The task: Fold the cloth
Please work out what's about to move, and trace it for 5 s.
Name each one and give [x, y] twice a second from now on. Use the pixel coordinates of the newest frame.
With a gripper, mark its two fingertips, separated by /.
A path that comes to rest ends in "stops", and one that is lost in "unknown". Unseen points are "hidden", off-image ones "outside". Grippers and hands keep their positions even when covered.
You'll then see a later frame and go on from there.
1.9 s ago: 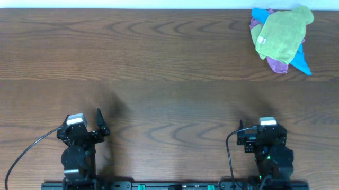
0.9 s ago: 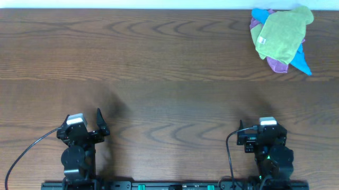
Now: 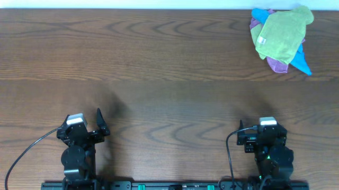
robot's right gripper: [242, 121]/[271, 120] [243, 113]/[273, 113] [254, 86]/[281, 93] [263, 59]/[288, 71] [265, 44]/[293, 51] [246, 55]/[272, 53] [254, 60]/[272, 56] [256, 52]/[269, 50] [250, 55]/[262, 53] [251, 49]/[263, 46] [265, 46]/[267, 46]

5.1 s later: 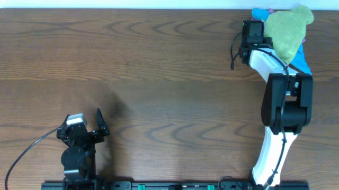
green cloth with white tag: [283, 34] [281, 33] [270, 20] [230, 49] [190, 77] [188, 73] [224, 106] [226, 117] [221, 120] [180, 94] [172, 89]
robot's right gripper: [265, 46]/[266, 46] [248, 42]/[248, 42] [246, 9]/[246, 9] [239, 2]/[239, 2] [200, 37]/[200, 37] [219, 50]/[219, 50] [222, 76]/[222, 76] [229, 94]/[229, 94] [192, 64]/[192, 64] [203, 49]/[234, 35] [204, 69]/[211, 66]

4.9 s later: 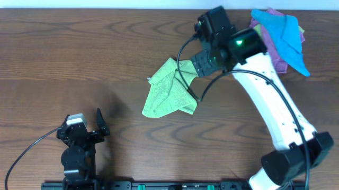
green cloth with white tag: [172, 89] [172, 89] [172, 89] [172, 89] [173, 87] [179, 81] [185, 75] [186, 70] [183, 69] stops
robot's right gripper: [201, 68]/[220, 58] [193, 68]/[193, 68] [185, 71]/[185, 71] [188, 67]/[188, 67] [190, 70]/[190, 70] [197, 61]/[197, 61] [215, 56]/[216, 55] [199, 40]/[211, 37] [192, 61]/[201, 57] [190, 68]/[199, 63] [206, 86]/[223, 77]

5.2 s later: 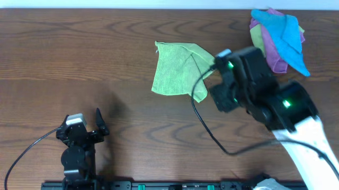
green cloth with white tag: [183, 69] [183, 69] [183, 69] [183, 69] [183, 69] [183, 69] [183, 69] [183, 69] [183, 69] [172, 77] [168, 81]
robot's left gripper: [70, 114]/[98, 108] [93, 107]/[119, 111] [104, 101]/[130, 114] [118, 72]/[139, 80] [153, 80]/[172, 84] [155, 87]/[162, 89] [159, 86]/[159, 86] [161, 84]/[162, 84] [160, 86]/[161, 86] [141, 96]/[142, 96] [137, 100]/[137, 100]
robot's right gripper: [214, 95]/[233, 85] [214, 110]/[233, 99] [214, 108]/[234, 97] [242, 116]/[269, 106] [241, 130]/[271, 127] [245, 121]/[261, 120] [247, 120]/[263, 119] [249, 119]/[264, 119] [249, 119]/[264, 119] [244, 113]/[257, 113] [205, 87]/[205, 87]

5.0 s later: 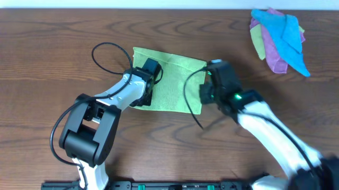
robot's left gripper: [137, 100]/[137, 100] [137, 100]/[138, 100] [137, 100]/[138, 100] [137, 100]/[138, 100] [137, 100]/[138, 100] [137, 100]/[138, 100] [137, 100]/[138, 100] [137, 99]/[138, 99] [142, 87]/[143, 87] [119, 89]/[120, 89] [122, 108]/[130, 106]
robot's right gripper: [205, 87]/[205, 87] [191, 72]/[191, 72] [185, 69]/[185, 69] [182, 68]/[182, 68] [187, 67]/[187, 67] [189, 61]/[189, 61] [199, 46]/[199, 46] [205, 46]/[207, 46] [212, 30]/[234, 27] [236, 93]/[255, 90] [210, 122]/[227, 121]

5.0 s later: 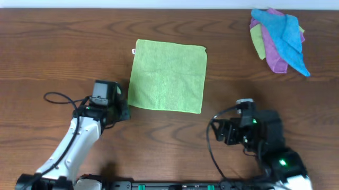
robot's left gripper: [122, 108]/[130, 106] [124, 104]/[132, 100] [127, 100]/[134, 97] [128, 99]/[135, 96] [129, 99]/[136, 95] [129, 98]/[135, 96] [130, 101]/[136, 98] [131, 102]/[134, 101] [133, 102]/[133, 102] [133, 95]/[133, 95] [138, 77]/[138, 76]
robot's right gripper: [210, 122]/[227, 121] [192, 117]/[204, 119] [193, 112]/[206, 114] [189, 105]/[201, 107] [189, 109]/[199, 111] [190, 113]/[198, 115] [191, 112]/[198, 114] [194, 114]/[197, 114] [196, 114]/[196, 114] [200, 108]/[200, 108] [202, 91]/[202, 91]

